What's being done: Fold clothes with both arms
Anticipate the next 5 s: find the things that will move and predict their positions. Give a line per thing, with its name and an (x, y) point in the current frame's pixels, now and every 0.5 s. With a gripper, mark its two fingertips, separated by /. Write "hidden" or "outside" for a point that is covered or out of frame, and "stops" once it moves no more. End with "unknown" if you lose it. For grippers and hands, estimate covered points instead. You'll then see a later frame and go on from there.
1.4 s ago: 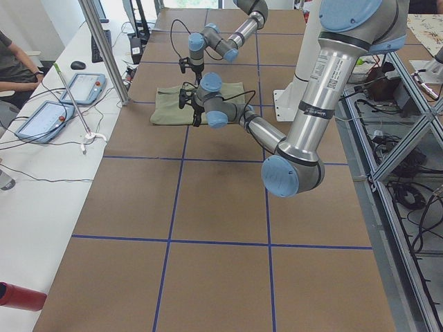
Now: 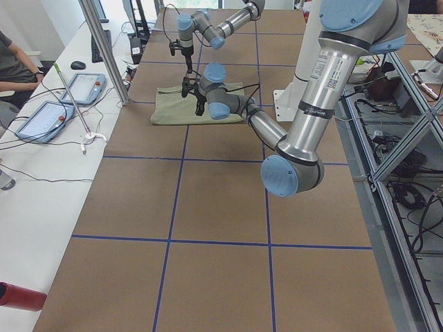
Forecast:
robot's left gripper: (197, 114)/(199, 97) (197, 108)/(199, 91) (197, 105)/(199, 88) (197, 105)/(199, 88) (197, 104)/(199, 87) (197, 104)/(200, 87) (197, 103)/(200, 86) (197, 103)/(200, 85) (200, 103)/(201, 86) (218, 107)/(215, 90) (241, 114)/(235, 100)
robot's right gripper: (191, 74)/(189, 65) (187, 81)/(184, 72) (189, 89)/(186, 79) (191, 91)/(188, 82) (191, 90)/(188, 81) (188, 87)/(186, 77) (187, 84)/(185, 74) (184, 83)/(182, 73) (185, 81)/(183, 73) (196, 73)/(194, 66) (208, 65)/(206, 59)

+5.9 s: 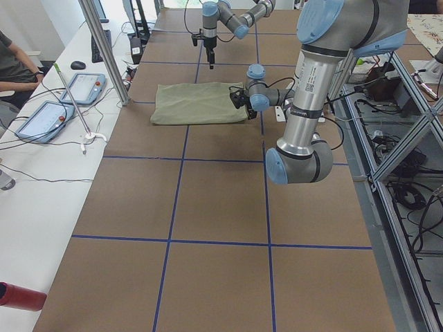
robot's left gripper: (249, 119)/(242, 107) (247, 121)/(241, 110) (245, 120)/(241, 113) (244, 120)/(240, 114) (244, 120)/(241, 114) (243, 116)/(242, 116) (244, 113)/(243, 112) stops
robot's right gripper: (212, 69)/(210, 63) (212, 70)/(209, 63) (212, 70)/(209, 63) (212, 70)/(209, 63) (212, 70)/(209, 63) (211, 70)/(209, 63) (218, 74)/(218, 68) (231, 81)/(235, 74) (238, 86)/(245, 79) (240, 89)/(247, 82) (239, 90)/(247, 84)

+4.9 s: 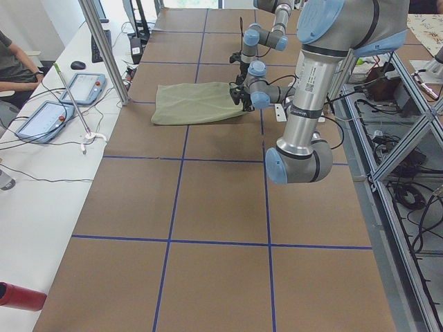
robot's right gripper: (240, 90)/(247, 83) (239, 91)/(247, 85) (239, 92)/(246, 86) (242, 90)/(243, 89) (242, 90)/(242, 90) (242, 89)/(242, 88) (240, 90)/(244, 87) (237, 92)/(245, 86) (236, 94)/(244, 88) (237, 94)/(244, 89) (239, 93)/(241, 92)

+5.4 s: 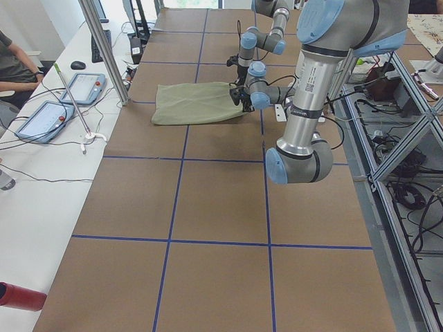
olive green shirt: (199, 103) (208, 103) (217, 103) (219, 103) (218, 103) (216, 103) (212, 103) (208, 103) stops
robot's left gripper: (244, 111)/(244, 111) (246, 107)/(246, 107) (262, 103)/(262, 102) (267, 99)/(267, 99) (241, 99)/(241, 99) (216, 102)/(216, 102) (205, 104)/(204, 103) (196, 107)/(196, 107) (185, 118)/(182, 112) (176, 125)/(171, 111) (174, 131)/(172, 116)
robot's right gripper: (241, 92)/(241, 92) (242, 88)/(243, 88) (256, 82)/(256, 82) (259, 78)/(259, 78) (237, 77)/(237, 76) (215, 77)/(215, 77) (199, 82)/(199, 82) (192, 84)/(192, 84) (186, 87)/(191, 86) (180, 84)/(190, 81) (187, 91)/(196, 87)

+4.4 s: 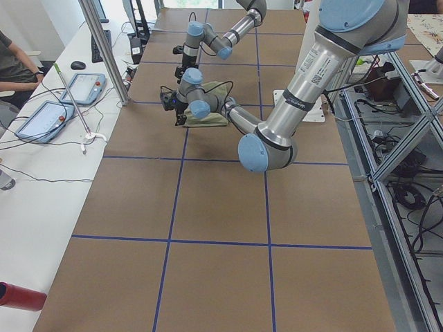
robot's left gripper: (177, 125)/(171, 111) (174, 130)/(171, 115) (174, 131)/(172, 116) (174, 132)/(172, 117) (174, 132)/(172, 117) (174, 132)/(172, 116) (174, 130)/(172, 115) (175, 130)/(172, 114) (175, 129)/(172, 114) (175, 129)/(172, 114) (174, 136)/(174, 120)
robot's right gripper: (180, 84)/(190, 82) (186, 90)/(195, 86) (191, 93)/(197, 89) (185, 89)/(192, 85) (185, 92)/(192, 87) (189, 94)/(193, 91) (190, 91)/(190, 91) (189, 87)/(189, 87) (185, 84)/(186, 83) (181, 84)/(189, 78) (182, 65)/(189, 58)

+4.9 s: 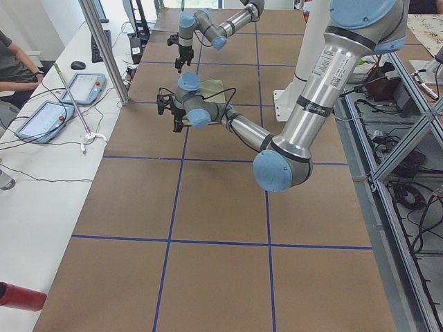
robot's left gripper: (175, 132)/(174, 116) (169, 163)/(173, 145) (169, 204)/(180, 185) (181, 237)/(196, 217) (178, 242)/(191, 221) (186, 244)/(196, 222) (197, 240)/(205, 217) (199, 245)/(207, 221) stops
robot's right gripper: (181, 72)/(189, 66) (192, 45)/(196, 38) (208, 20)/(208, 14) (221, 12)/(219, 6) (221, 11)/(219, 5) (221, 12)/(219, 6) (221, 12)/(220, 6) (221, 12)/(220, 6) (223, 11)/(222, 6) (224, 8)/(224, 3) (224, 8)/(224, 3)

